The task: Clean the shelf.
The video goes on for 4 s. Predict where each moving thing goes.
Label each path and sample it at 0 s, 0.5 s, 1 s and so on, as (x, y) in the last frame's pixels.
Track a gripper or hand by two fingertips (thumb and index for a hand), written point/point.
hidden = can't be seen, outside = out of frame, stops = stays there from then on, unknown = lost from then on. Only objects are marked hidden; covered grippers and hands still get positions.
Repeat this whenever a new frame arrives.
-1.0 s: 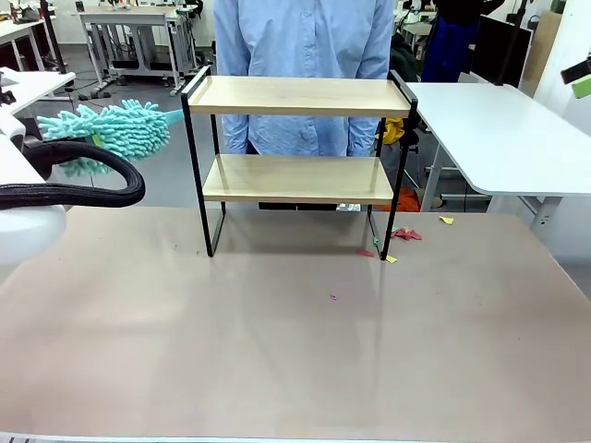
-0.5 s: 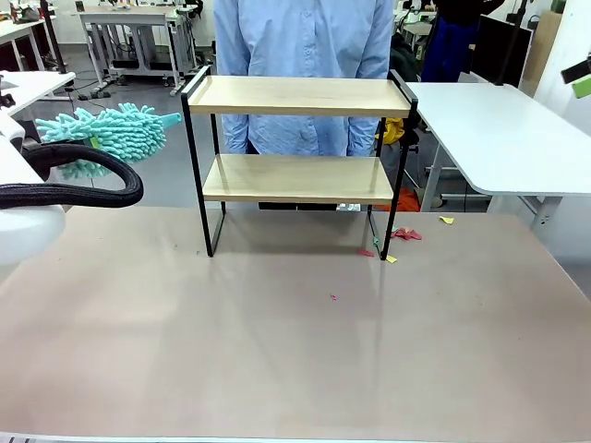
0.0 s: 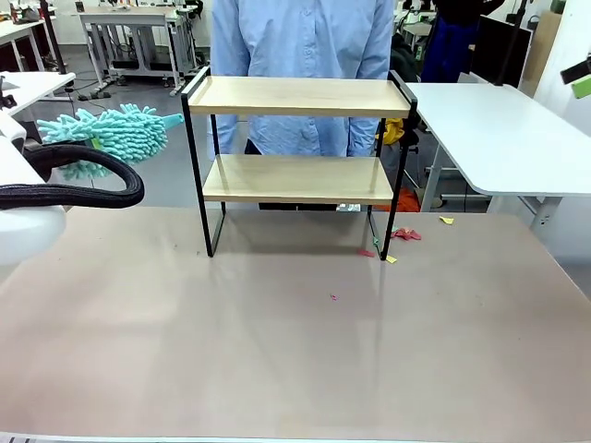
teal microfiber duster: (109, 138) (110, 138) (110, 137) (115, 135) (121, 136) (127, 137) (118, 125) (199, 172) (232, 161)
human hand: (220, 187)/(215, 197) (145, 107)/(163, 132) (146, 105)/(166, 129) (150, 103)/(171, 129) (155, 104)/(175, 129) (161, 104)/(180, 129) (157, 101)/(176, 127) (198, 142)/(202, 153) outside
robot's left gripper: (94, 144)/(86, 145) (94, 144)/(86, 145) (104, 142)/(71, 146) (82, 89)/(40, 104) outside outside stops

